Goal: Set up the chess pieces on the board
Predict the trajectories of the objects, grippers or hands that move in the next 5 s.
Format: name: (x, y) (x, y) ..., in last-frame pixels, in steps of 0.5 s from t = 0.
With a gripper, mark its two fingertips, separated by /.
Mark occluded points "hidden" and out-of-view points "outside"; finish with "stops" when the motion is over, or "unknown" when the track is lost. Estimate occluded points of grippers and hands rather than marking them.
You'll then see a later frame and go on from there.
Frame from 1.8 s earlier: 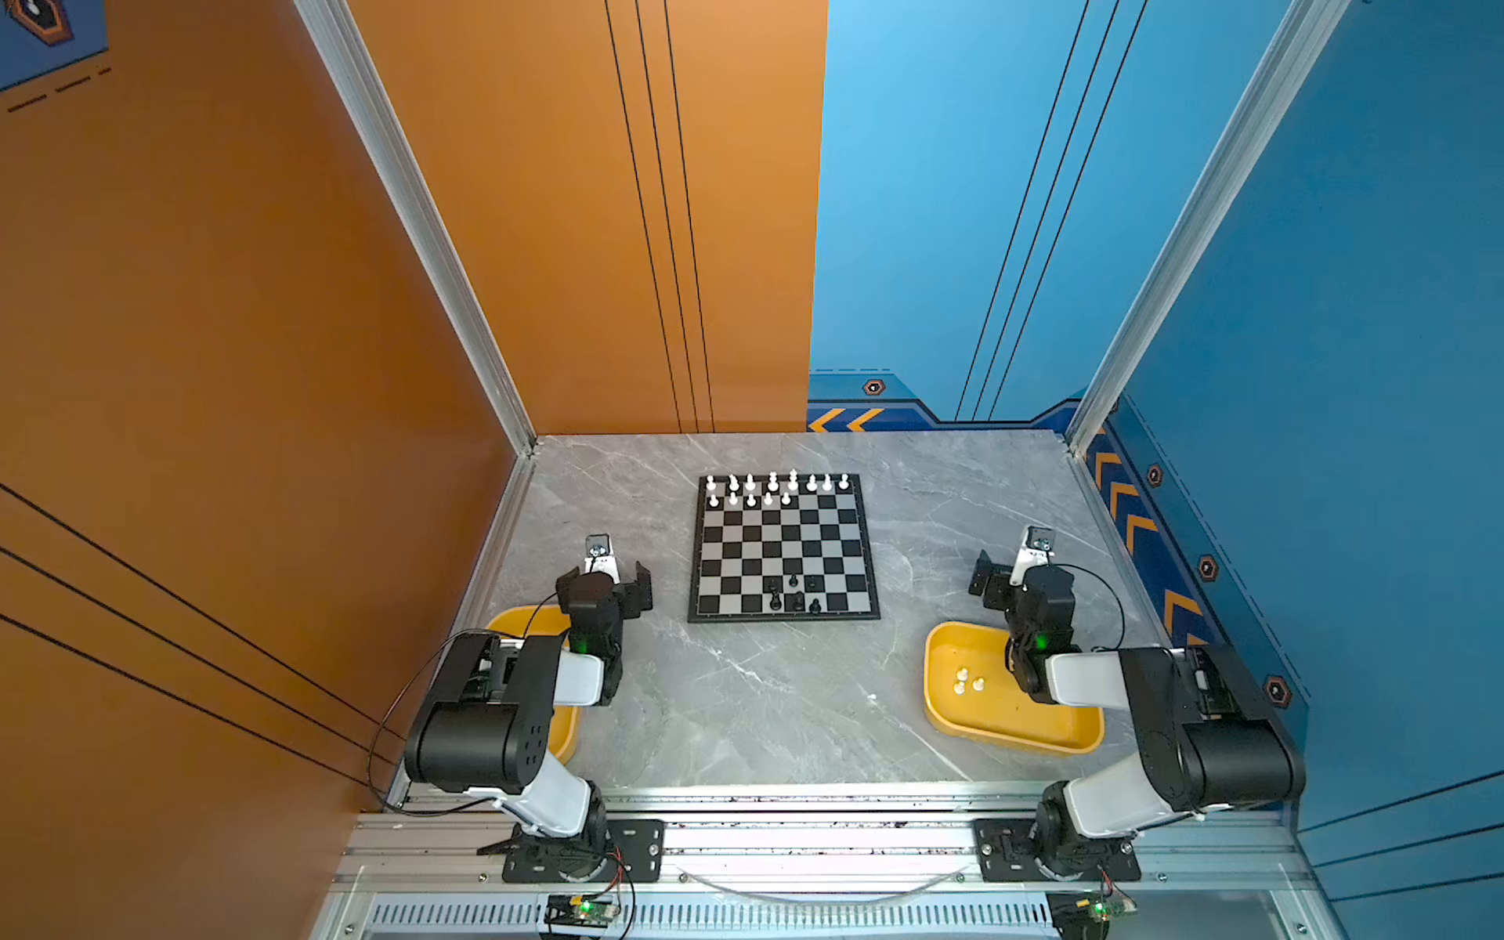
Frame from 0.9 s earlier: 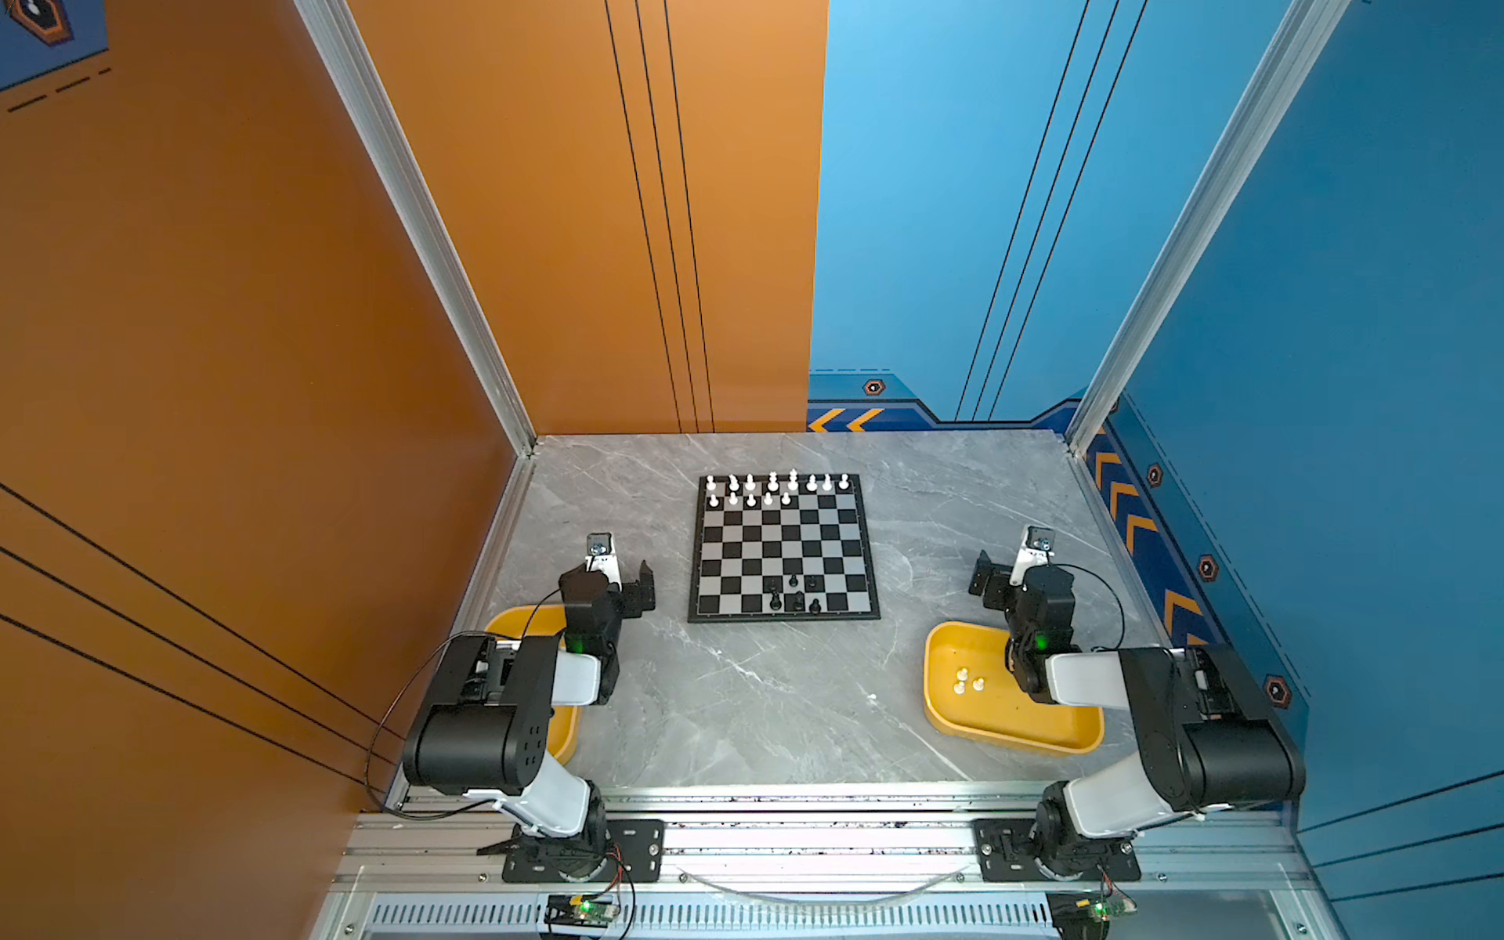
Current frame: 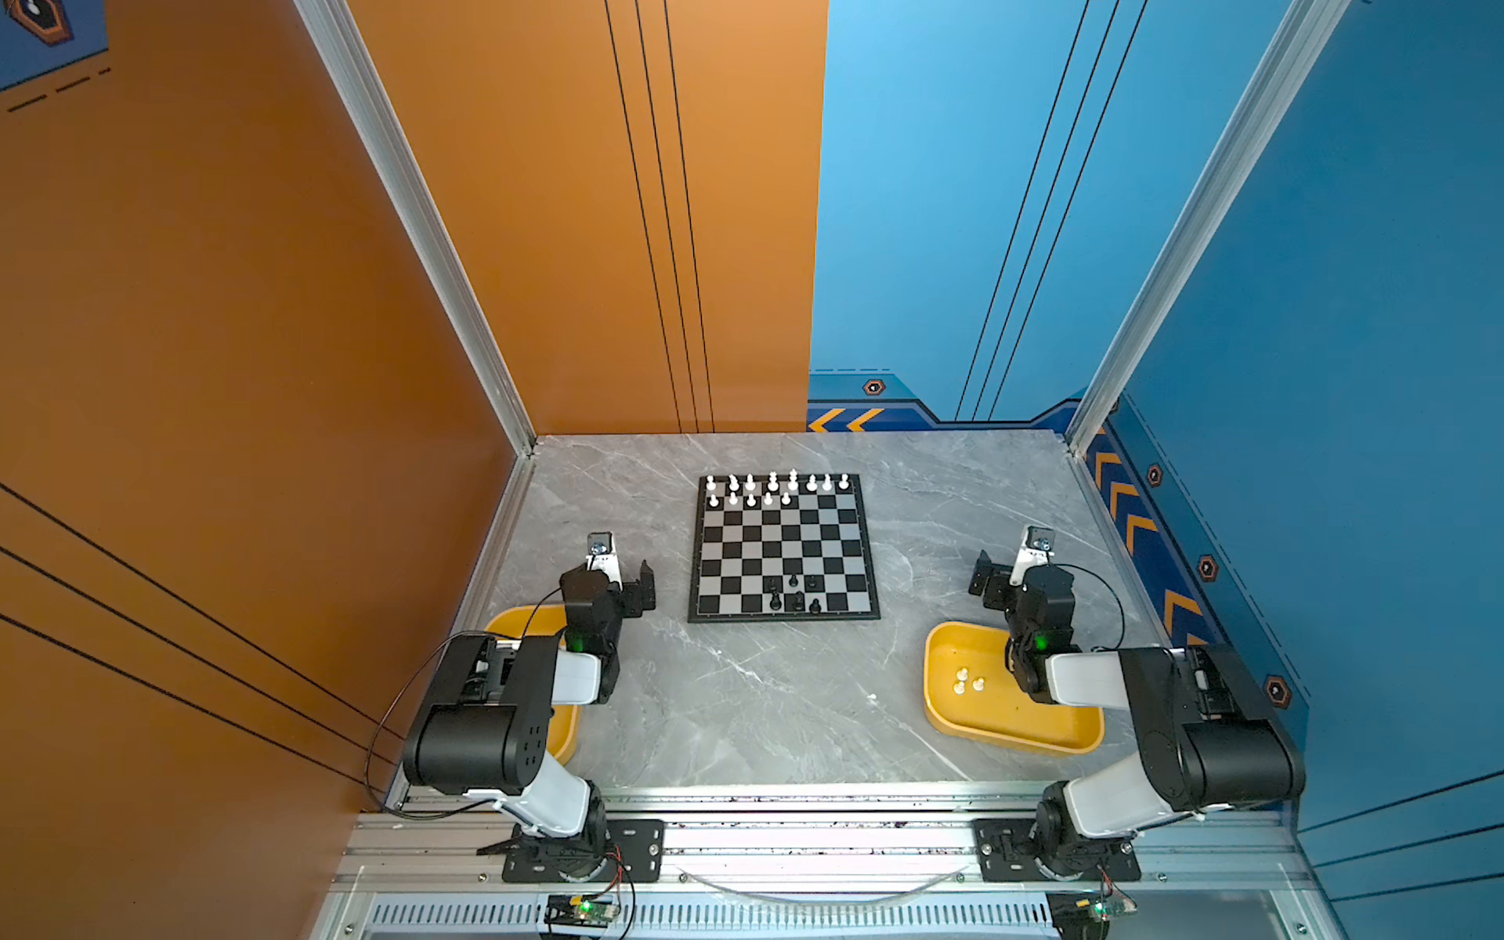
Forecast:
left gripper: (566, 571)/(646, 562) (566, 565)/(646, 556) (646, 537)/(700, 532) (741, 525)/(770, 521) (804, 589)/(838, 571) (822, 615)/(850, 586) (827, 625)/(853, 594) (823, 624)/(849, 592) (818, 621)/(845, 588) (813, 615)/(841, 581) (803, 606)/(831, 571)
right gripper: (982, 555)/(1057, 566) (982, 547)/(1057, 557) (994, 568)/(1041, 575) (1004, 602)/(1022, 607) (991, 652)/(1008, 659) (970, 661)/(986, 667) (957, 665)/(974, 670) (953, 666)/(970, 671) (953, 668)/(967, 672) (955, 666)/(964, 668) (953, 651)/(962, 653)

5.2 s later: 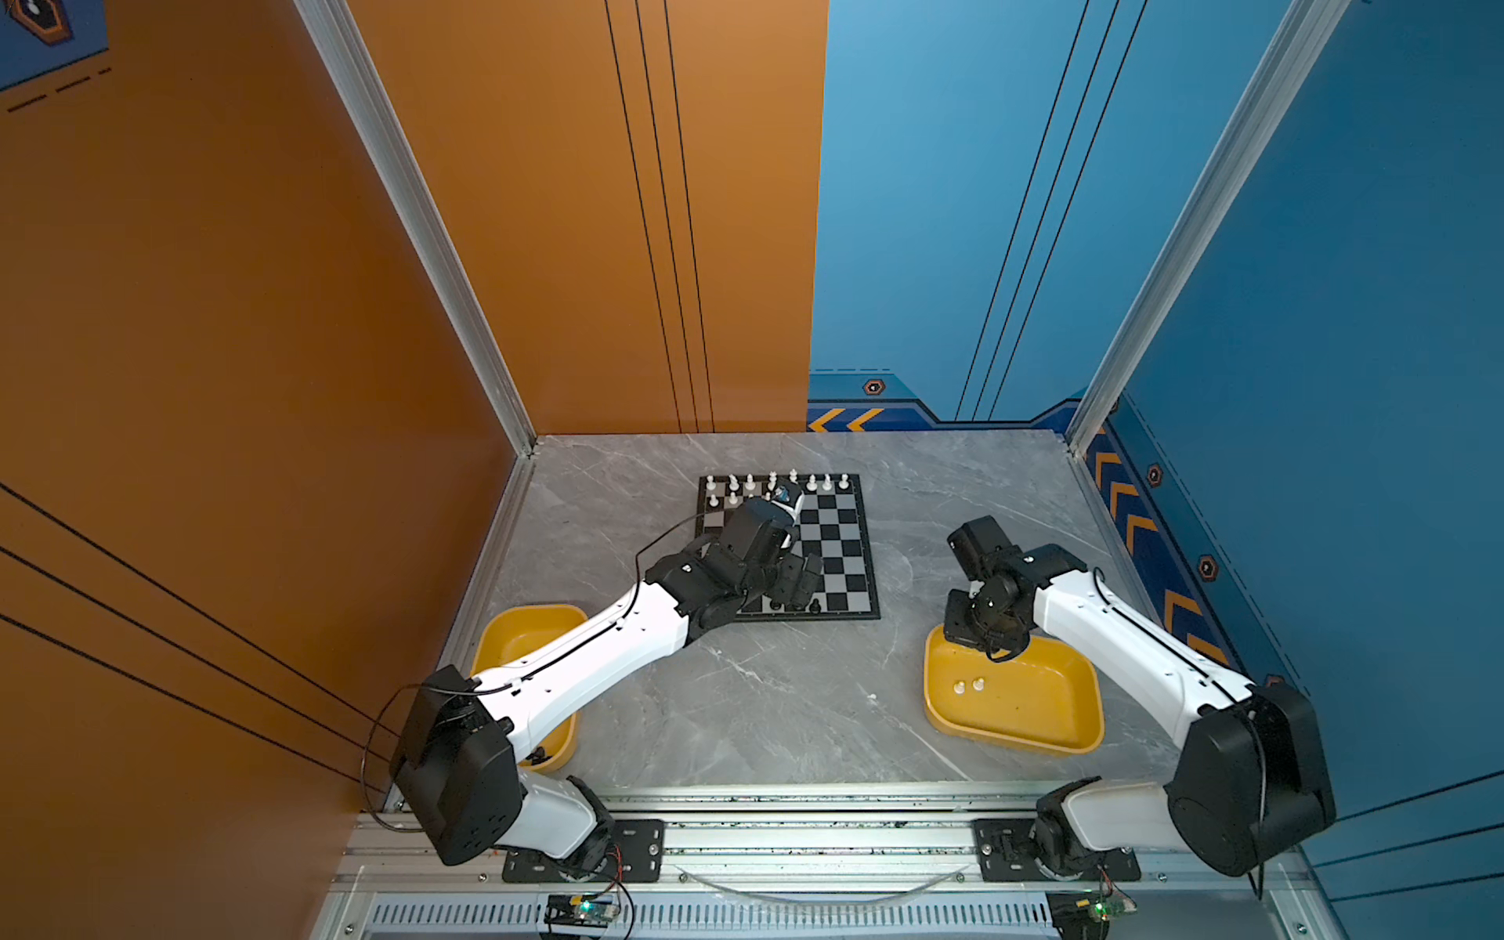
left gripper: (792, 602)/(820, 566) (752, 569)/(775, 536) (721, 571)/(738, 536) (705, 571)/(721, 536) (704, 566)/(720, 531) (703, 562)/(719, 526) (700, 559)/(717, 524) (700, 555)/(717, 517) (728, 564)/(746, 527) (766, 583)/(788, 547) (815, 609)/(841, 578)
right gripper: (954, 637)/(963, 639) (917, 559)/(926, 562) (841, 515)/(851, 517) (815, 505)/(825, 508) (809, 503)/(818, 505) (804, 501)/(813, 503) (804, 501)/(813, 503) (799, 496)/(815, 498) (865, 517)/(881, 519) (917, 577)/(934, 581) (959, 672)/(975, 679)

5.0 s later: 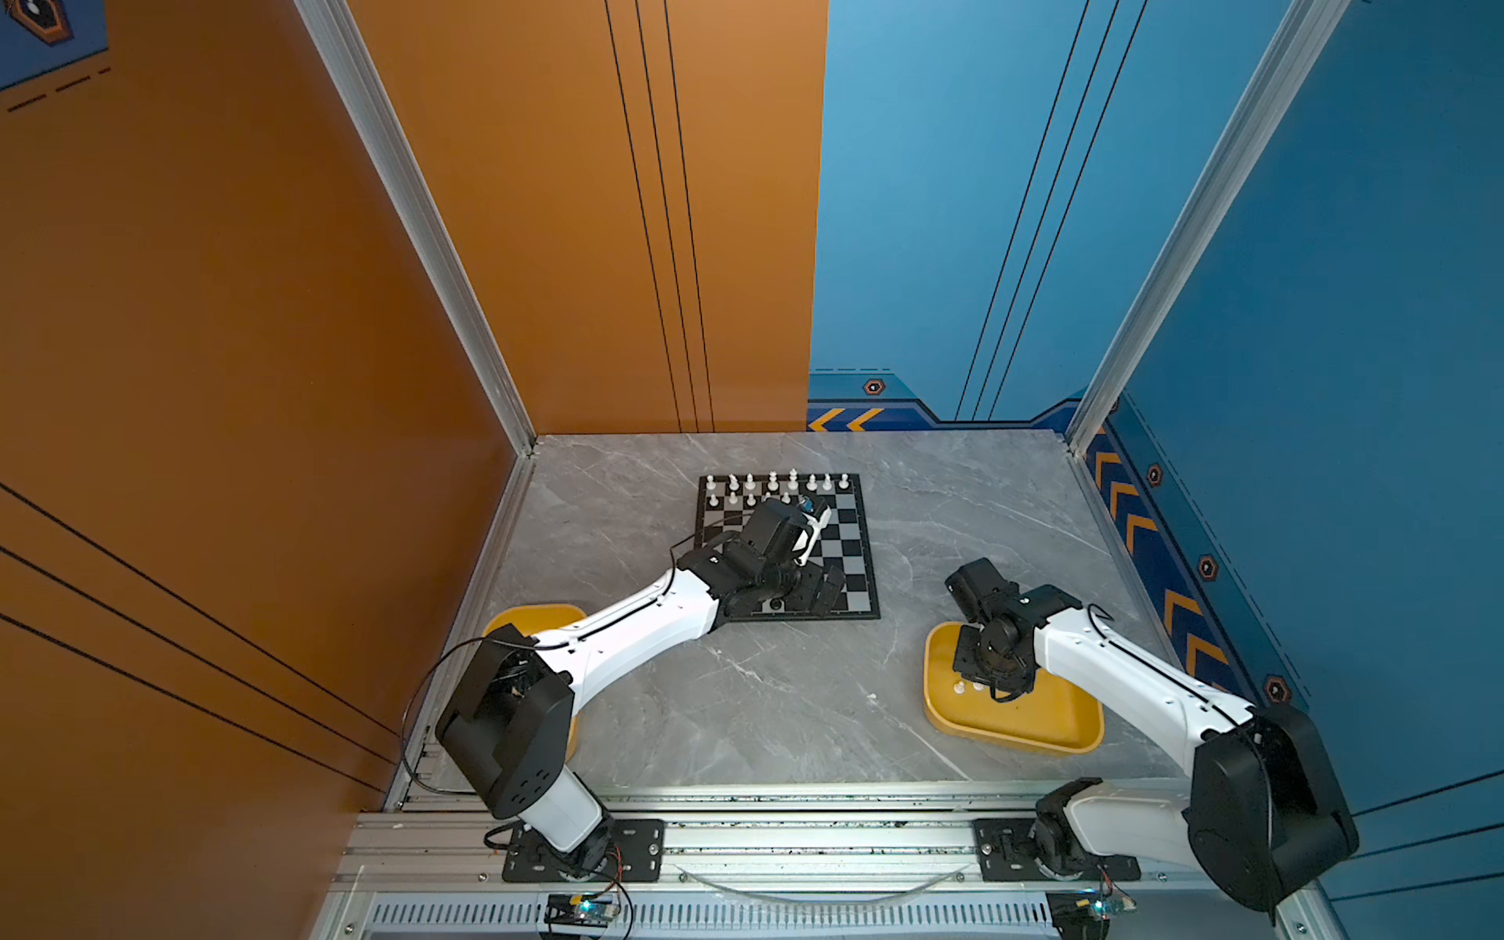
white pawn: (978, 686) (978, 686) (978, 686) (978, 686) hidden hidden hidden hidden hidden hidden (827, 501)
left gripper: (815, 609)/(841, 578) (815, 609)/(841, 578) (815, 609)/(841, 578) (811, 609)/(837, 576) (806, 606)/(832, 571) (775, 583)/(797, 548) (752, 569)/(771, 533) (729, 555)/(745, 519) (727, 552)/(743, 516) stops
right gripper: (959, 672)/(975, 679) (966, 674)/(982, 681) (966, 677)/(982, 684) (971, 681)/(980, 684) (968, 677)/(978, 679) (947, 571)/(956, 573) (887, 535)/(897, 537) (827, 498)/(837, 501) stops

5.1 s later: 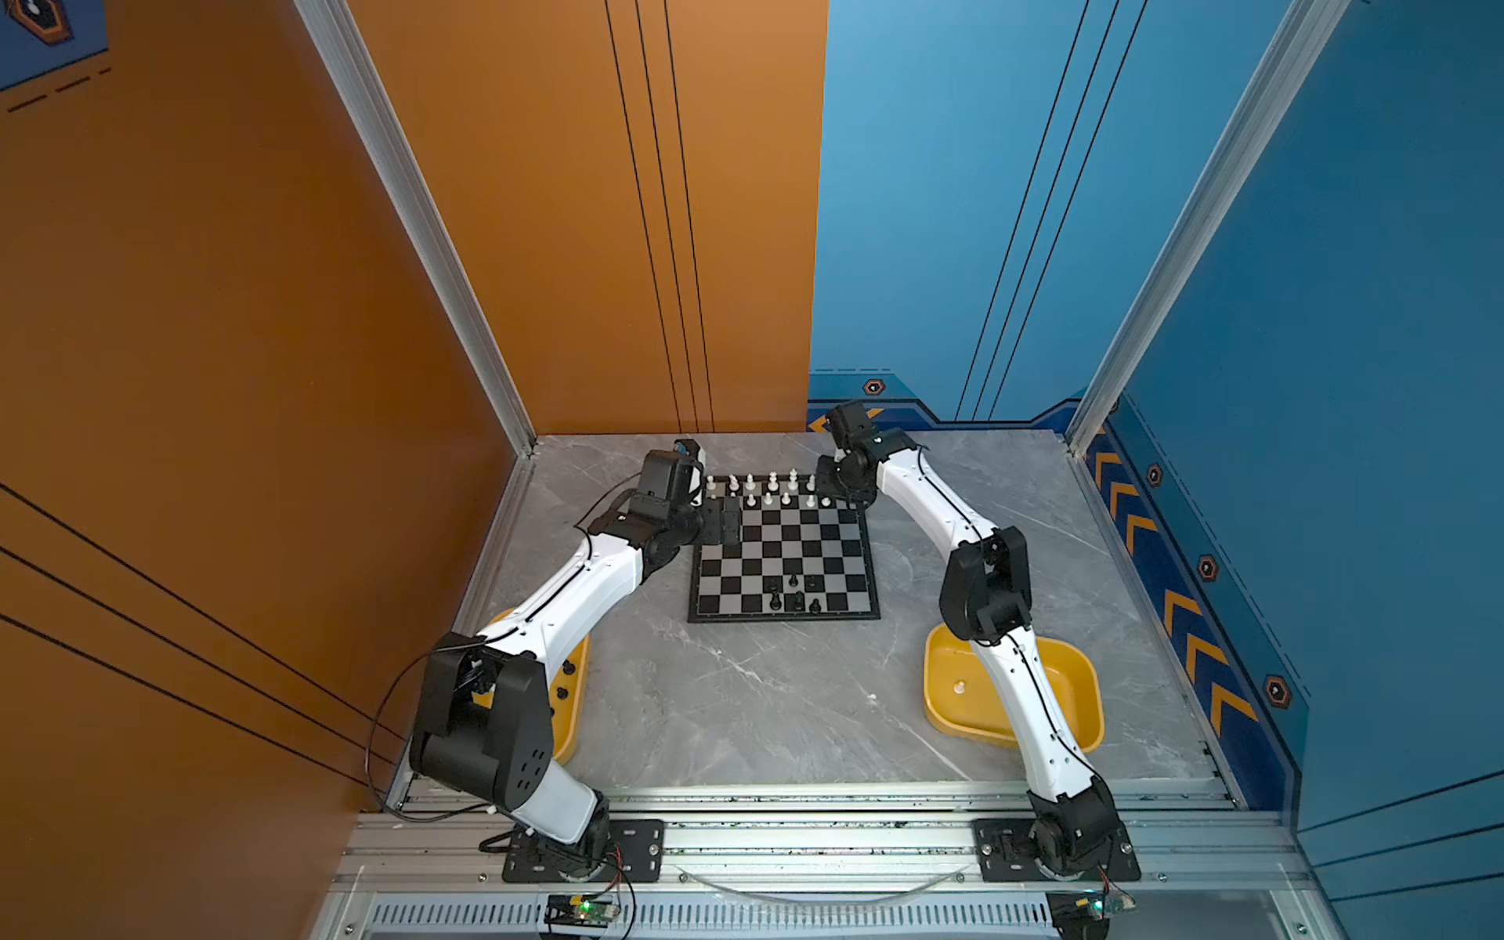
left gripper: (721, 540)/(738, 505) (721, 562)/(738, 524) (787, 611)/(804, 571) (785, 624)/(802, 585) (783, 634)/(801, 596) (783, 629)/(801, 591) (783, 627)/(801, 587) (783, 626)/(801, 586) (783, 625)/(801, 585) (779, 621)/(798, 581) (758, 597)/(776, 558)
right gripper: (820, 491)/(837, 493) (869, 484)/(886, 486) (945, 644)/(961, 651) (949, 667)/(965, 674) (951, 686)/(968, 693) (949, 685)/(965, 692) (950, 682)/(963, 688) (953, 683)/(963, 687) (953, 683)/(963, 685) (950, 664)/(959, 666) (924, 596)/(933, 598)

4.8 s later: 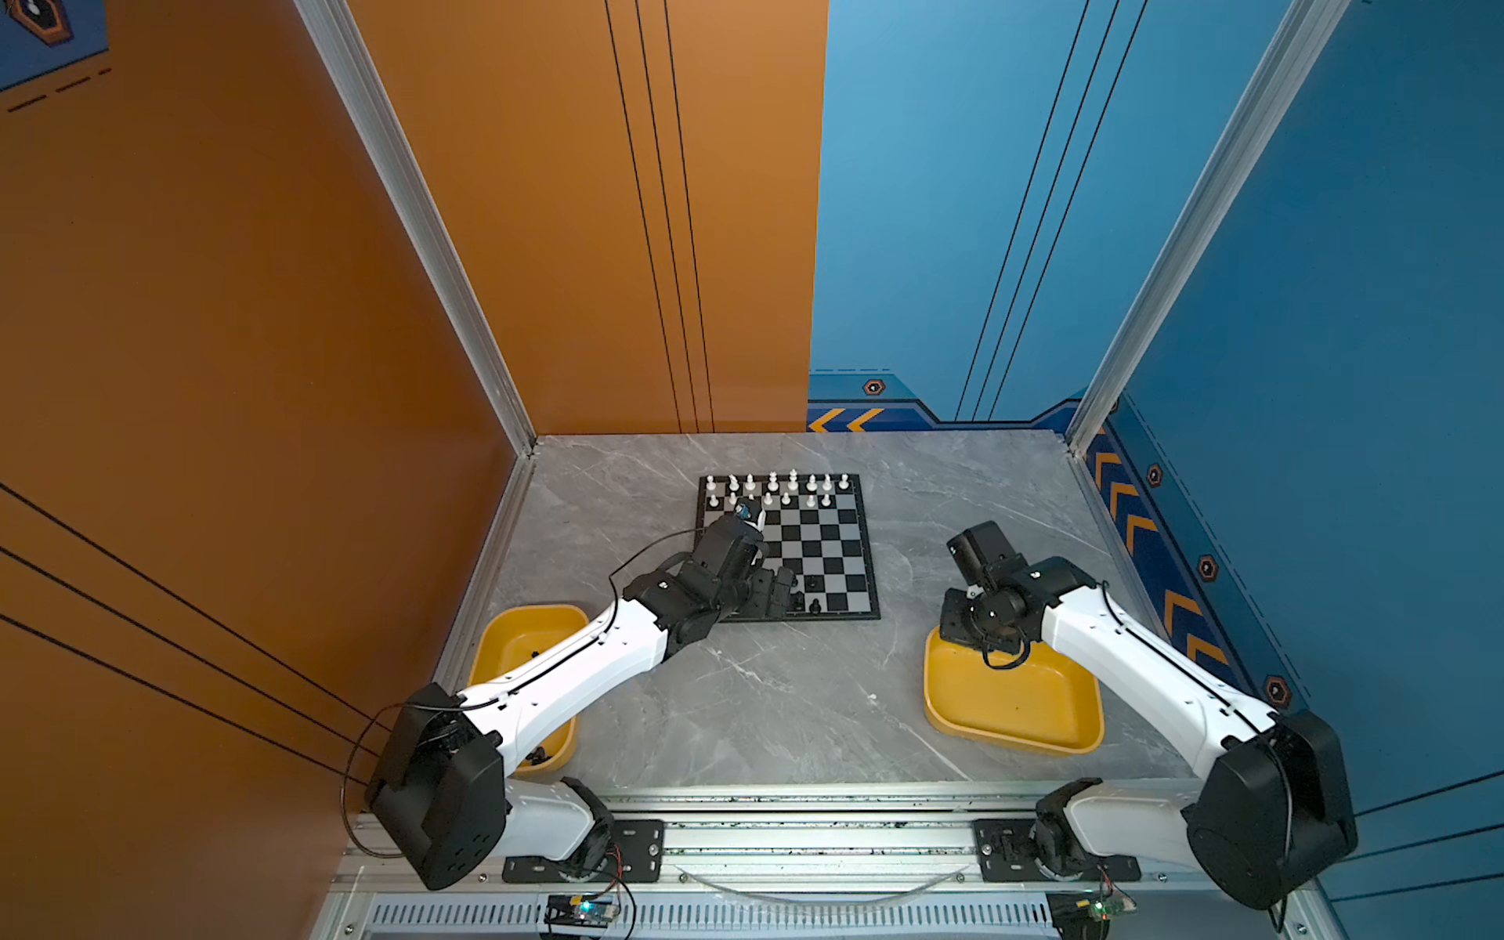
left gripper: (773, 616)/(792, 576) (736, 568)/(753, 530) (715, 536)/(730, 502) (706, 523)/(720, 489) (704, 521)/(718, 486) (691, 526)/(705, 498) (605, 575)/(621, 604) (587, 604)/(604, 639) (561, 639)/(569, 657) (551, 642)/(562, 646) (541, 642)/(557, 633)
right gripper: (947, 637)/(956, 639) (889, 533)/(898, 535) (854, 505)/(863, 507) (841, 498)/(851, 500) (840, 497)/(851, 499) (836, 494)/(852, 497) (831, 496)/(847, 502) (832, 548)/(846, 555) (821, 517)/(835, 526) (826, 515)/(840, 524) (833, 515)/(847, 524)

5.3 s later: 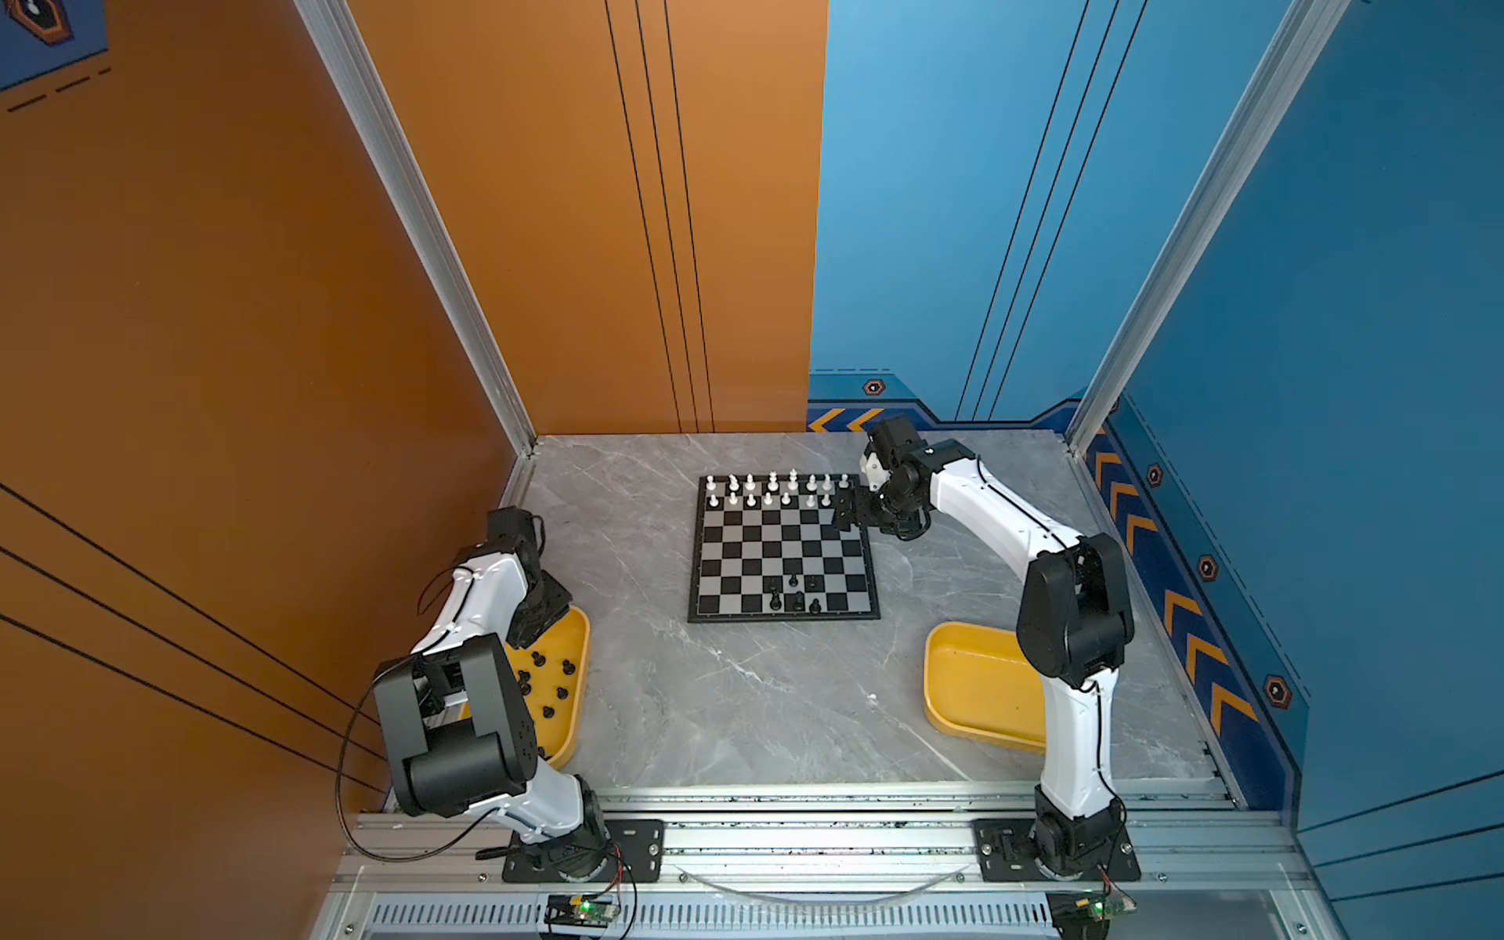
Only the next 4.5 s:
left gripper: (536, 642)/(555, 625) (535, 648)/(554, 634) (534, 654)/(553, 643) (535, 658)/(552, 649) (538, 658)/(550, 651) (541, 650)/(553, 643) (562, 621)/(573, 614) (643, 588)/(652, 584) (705, 590)/(714, 588) (714, 602)/(724, 599)
right gripper: (837, 515)/(851, 524) (838, 517)/(852, 527) (840, 520)/(854, 529) (841, 522)/(855, 531) (841, 522)/(855, 531) (840, 522)/(854, 531) (839, 521)/(853, 530) (848, 522)/(862, 531) (859, 527)/(873, 536) (862, 531)/(877, 540)

